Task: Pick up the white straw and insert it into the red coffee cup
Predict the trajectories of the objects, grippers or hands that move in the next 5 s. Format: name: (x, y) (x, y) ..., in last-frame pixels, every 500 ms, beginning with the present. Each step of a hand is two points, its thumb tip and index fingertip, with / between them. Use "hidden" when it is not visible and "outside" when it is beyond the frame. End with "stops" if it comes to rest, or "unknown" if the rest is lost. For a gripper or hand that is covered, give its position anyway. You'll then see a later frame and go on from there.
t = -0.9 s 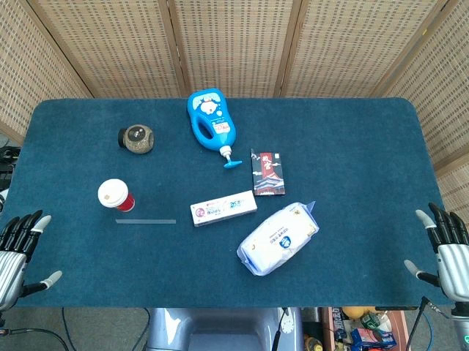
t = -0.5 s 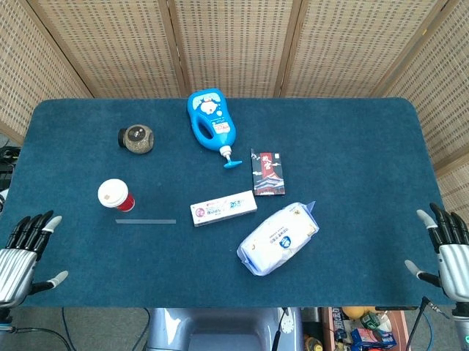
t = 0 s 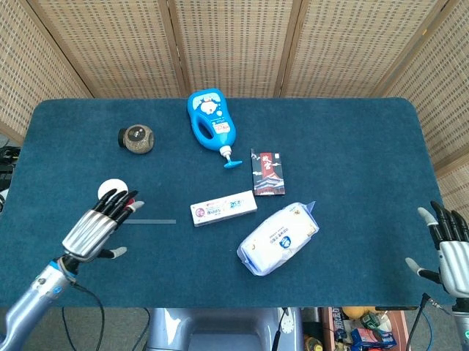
white straw: (146, 222) (146, 222) (146, 222) (146, 222) (146, 221) (146, 221) (148, 217) (159, 215) (159, 210) (133, 195) (93, 175)
left robot hand: (125, 249)/(143, 203) (147, 233)/(157, 209) (159, 228)/(164, 213) (164, 226)/(169, 215) (168, 226)/(171, 216) (169, 225)/(171, 217) (170, 223)/(172, 218) (179, 222)/(181, 218) (178, 215)/(181, 211) (144, 192)/(148, 189) (90, 167)/(94, 162)
right robot hand: (407, 259)/(419, 208) (406, 258)/(419, 208) (406, 258)/(418, 208) (407, 258)/(418, 208) (406, 258)/(418, 208) (406, 259)/(418, 208) (406, 259)/(418, 208) (405, 259)/(416, 209) (403, 260)/(414, 210) (400, 261)/(410, 211) (398, 261)/(407, 211)

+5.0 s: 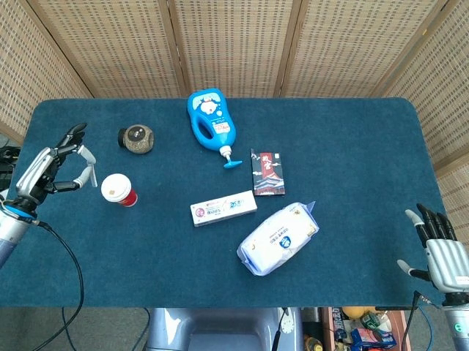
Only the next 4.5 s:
white straw: (93, 175) (104, 181) (105, 181) (108, 182) (109, 183) (109, 187) (111, 191) (112, 192) stops
left robot hand: (90, 167)/(94, 162) (100, 172)/(104, 167) (101, 173)/(105, 167) (105, 173)/(108, 169) (105, 175)/(108, 170) (104, 177)/(107, 173) (104, 181)/(107, 175) (104, 184)/(110, 171) (99, 190)/(93, 157) (81, 211)/(64, 159)

